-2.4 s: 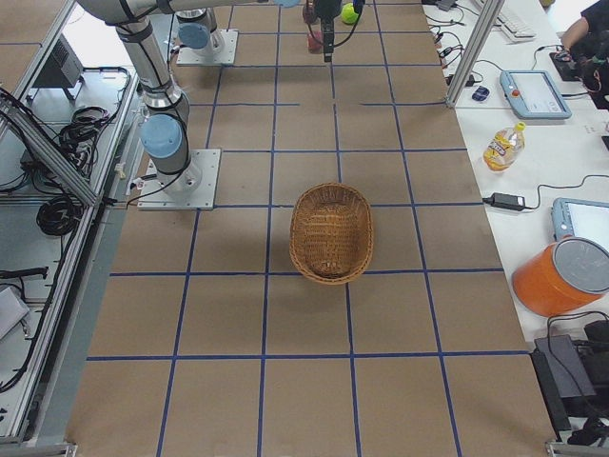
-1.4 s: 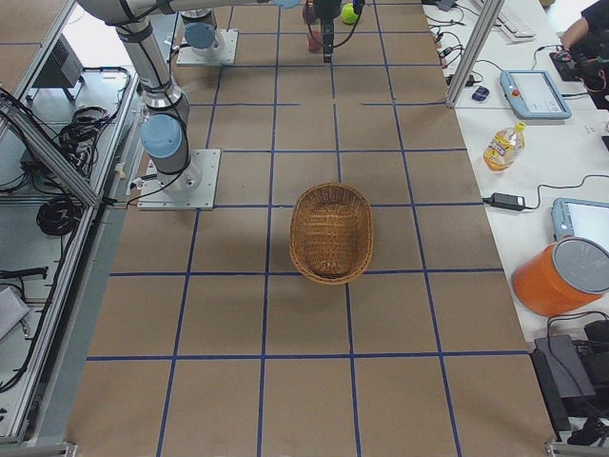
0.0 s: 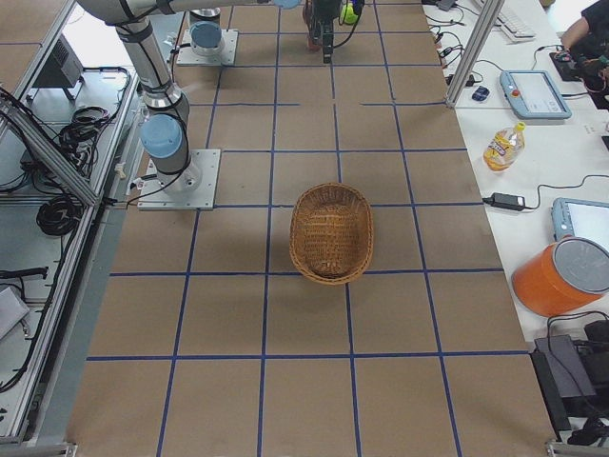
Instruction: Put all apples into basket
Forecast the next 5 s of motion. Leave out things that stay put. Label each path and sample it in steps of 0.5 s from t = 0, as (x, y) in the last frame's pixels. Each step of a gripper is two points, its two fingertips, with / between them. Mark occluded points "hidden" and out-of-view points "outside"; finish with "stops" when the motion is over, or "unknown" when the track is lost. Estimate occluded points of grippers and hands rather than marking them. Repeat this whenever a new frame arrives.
red apple: (315, 42) (322, 48) (329, 53) (337, 73) (339, 86) (341, 96) (342, 98) (342, 98) (342, 98) (342, 99) (349, 111)
robot's left gripper: (312, 34)/(314, 44) (315, 37)/(316, 46) (325, 48)/(328, 57) (335, 77)/(339, 86) (337, 96)/(341, 106) (345, 70)/(349, 81) (337, 21)/(340, 33) outside/(323, 2) outside/(309, 2) (310, 1)/(311, 9) (308, 7)/(309, 15)
robot's right gripper: (326, 44)/(327, 62) (326, 44)/(327, 62) (326, 44)/(327, 62) (326, 44)/(327, 62) (326, 44)/(327, 63) (327, 44)/(328, 63) (345, 51)/(344, 71) (351, 64)/(350, 82) (340, 84)/(340, 99) (338, 92)/(338, 107) (345, 91)/(344, 104)

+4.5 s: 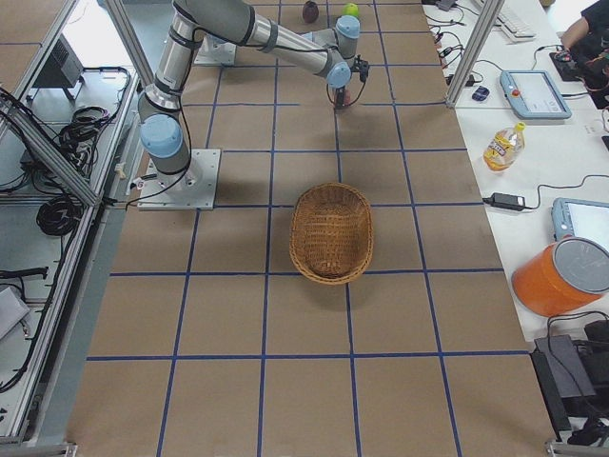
red apple: (342, 98) (349, 110) (356, 121) (349, 189) (343, 225) (338, 257) (335, 252) stops
dark purple-red apple: (310, 12) (310, 12) (310, 12) (318, 13) (330, 45) (340, 74) (342, 91) stops
robot's left gripper: (310, 1)/(310, 8) (308, 7)/(309, 14) (308, 9)/(309, 16) (316, 8)/(316, 14) (335, 31)/(337, 38) (336, 68)/(340, 77) (337, 81)/(342, 91) (346, 46)/(351, 55) (344, 7)/(346, 16) outside/(345, 6) outside/(353, 8)
robot's right gripper: (338, 92)/(338, 108) (344, 91)/(343, 104) (354, 118)/(354, 134) (342, 183)/(345, 202) (331, 235)/(336, 257) (331, 243)/(339, 268) (334, 203)/(344, 229) (339, 140)/(346, 164) (349, 101)/(352, 122) (348, 74)/(348, 92) (343, 73)/(342, 88)

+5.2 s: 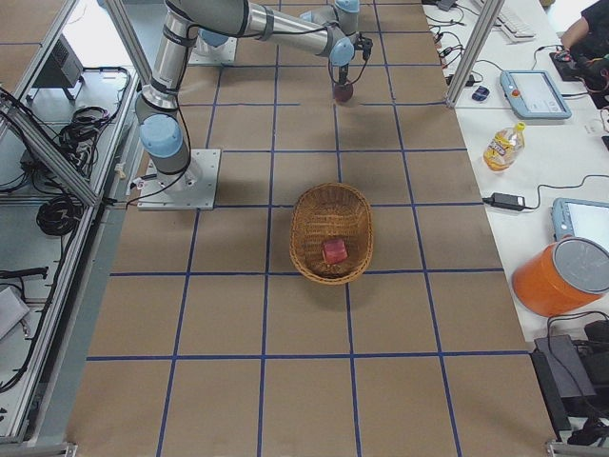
red apple: (335, 251) (335, 251) (335, 251) (335, 251) (335, 251) (335, 251) (335, 256) (336, 264) stops
dark purple-red apple: (343, 91) (343, 91) (349, 96) (357, 102) (349, 145) (338, 196) (332, 223) (331, 228) stops
robot's left gripper: (354, 2)/(352, 11) (350, 9)/(349, 17) (350, 10)/(349, 18) (351, 16)/(353, 23) (347, 50)/(351, 58) (337, 80)/(344, 90) (339, 81)/(347, 91) (345, 32)/(351, 42) outside outside outside
robot's right gripper: (343, 77)/(342, 92) (344, 84)/(343, 98) (348, 81)/(347, 94) (359, 97)/(359, 112) (351, 151)/(355, 170) (335, 205)/(340, 225) (331, 216)/(337, 240) (334, 181)/(342, 204) (351, 120)/(356, 140) (350, 83)/(348, 100) (340, 79)/(337, 95)

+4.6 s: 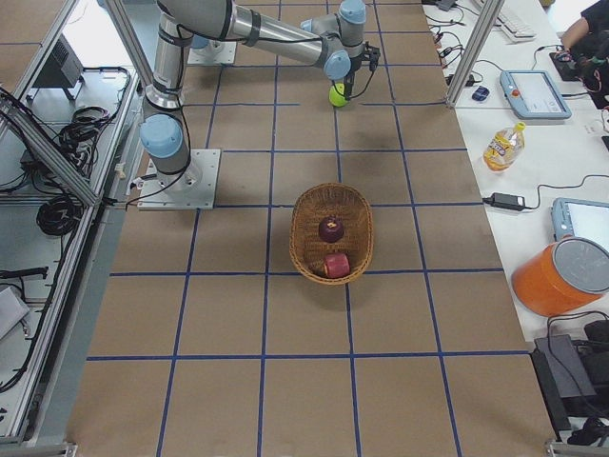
green apple: (339, 95) (339, 95) (339, 95) (342, 97) (341, 139) (339, 181) (328, 203) (317, 219) stops
robot's right gripper: (347, 80)/(344, 97) (340, 81)/(337, 96) (339, 90)/(337, 105) (344, 88)/(343, 103) (355, 118)/(358, 135) (342, 173)/(348, 193) (322, 200)/(328, 222) (321, 201)/(328, 225) (329, 164)/(336, 189) (331, 89)/(333, 112) (329, 48)/(328, 69)

